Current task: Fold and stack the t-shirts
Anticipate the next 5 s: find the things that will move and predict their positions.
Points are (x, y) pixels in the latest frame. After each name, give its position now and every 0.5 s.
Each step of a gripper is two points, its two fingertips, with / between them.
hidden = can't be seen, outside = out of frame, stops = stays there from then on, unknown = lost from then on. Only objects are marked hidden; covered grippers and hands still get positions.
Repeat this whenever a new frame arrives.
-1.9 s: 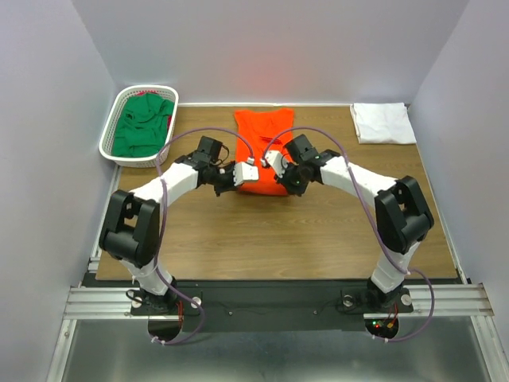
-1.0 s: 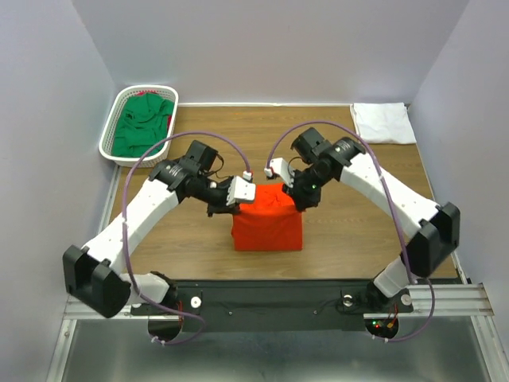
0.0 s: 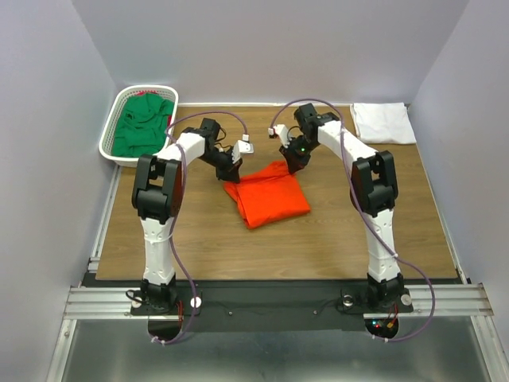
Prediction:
orange t-shirt: (267, 195) (263, 195) (260, 192) (256, 187) (255, 187) (254, 181) (251, 180) (252, 178) (254, 178) stops
robot's left gripper: (241, 182)/(241, 182) (235, 187)/(235, 187) (226, 187)/(227, 188) (223, 166)/(228, 171) (240, 161)/(243, 164) (226, 165)/(230, 166) (238, 203)/(242, 204) (224, 211)/(227, 210) (271, 187)/(275, 203) (276, 194)/(277, 206) (279, 193)/(279, 193)
robot's right gripper: (291, 172)/(291, 172) (281, 162)/(281, 162) (287, 170)/(292, 165) (286, 211)/(289, 209) (264, 153)/(266, 152) (269, 155)/(272, 156) (259, 199)/(263, 200) (278, 202)/(282, 204) (298, 184)/(309, 187) (295, 187)/(305, 193) (289, 181)/(299, 190)

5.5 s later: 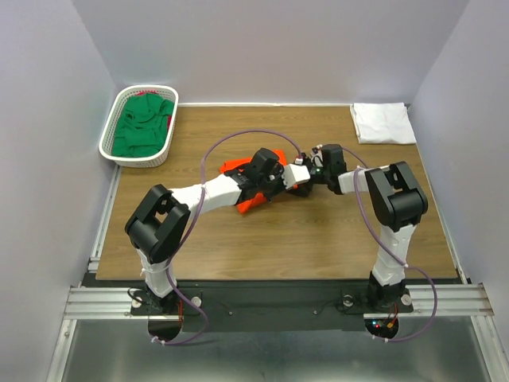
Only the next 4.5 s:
orange t-shirt: (258, 180) (265, 180) (295, 160) (334, 131) (353, 117) (364, 107) (371, 112) (377, 117) (382, 120) (383, 122)
robot's left gripper: (283, 190)/(283, 190) (283, 191)/(283, 191) (261, 170)/(265, 177) (253, 173)/(258, 181) (252, 175)/(257, 184) (251, 176)/(257, 185) (250, 177)/(256, 187) (249, 179)/(255, 189) (239, 176)/(247, 185) (220, 149)/(238, 162)
robot's right gripper: (276, 178)/(283, 188) (277, 172)/(278, 173) (302, 142)/(302, 142) (349, 111)/(349, 111) (358, 94)/(358, 94) (369, 87)/(369, 87) (377, 88)/(377, 88) (387, 101)/(387, 101) (393, 107)/(414, 102) (394, 84)/(419, 82)

